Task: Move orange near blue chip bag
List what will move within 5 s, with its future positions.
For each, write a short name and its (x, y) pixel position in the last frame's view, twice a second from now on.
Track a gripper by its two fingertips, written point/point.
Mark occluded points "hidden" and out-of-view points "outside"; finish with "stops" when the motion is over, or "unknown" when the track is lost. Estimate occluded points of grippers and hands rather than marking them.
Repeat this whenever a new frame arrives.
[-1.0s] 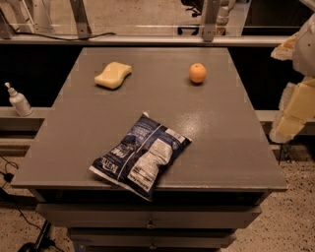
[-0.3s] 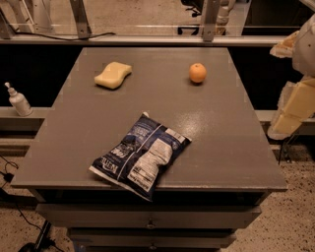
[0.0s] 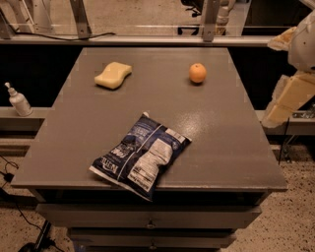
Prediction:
orange: (198, 73) (198, 73) (198, 73) (198, 73) (198, 73) (198, 73) (198, 73) (198, 71) (199, 67) (197, 74) (196, 94)
robot gripper: (266, 125)/(269, 45) (250, 102)/(263, 36) (232, 88)/(254, 37) (216, 82)/(243, 41) (203, 81)/(230, 47) (193, 83)/(218, 54) (183, 86)/(206, 60) (189, 75)/(199, 61) (191, 67)/(198, 55) (189, 74)/(194, 62) (188, 95)/(191, 82)

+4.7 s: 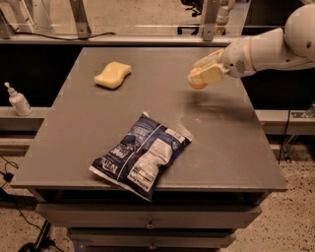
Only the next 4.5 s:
orange: (198, 78) (195, 102) (187, 115) (178, 124) (172, 131) (172, 129) (173, 128) (173, 127) stops
blue chip bag: (142, 156) (142, 156) (142, 156) (139, 157) (132, 160) stops
robot gripper: (190, 79)/(194, 66) (188, 104)/(190, 89) (180, 118)/(180, 102) (171, 127)/(171, 110) (164, 137)/(164, 117) (165, 135)/(164, 115) (169, 139)/(167, 109) (175, 146)/(170, 101) (181, 152)/(174, 92) (187, 147)/(181, 87)

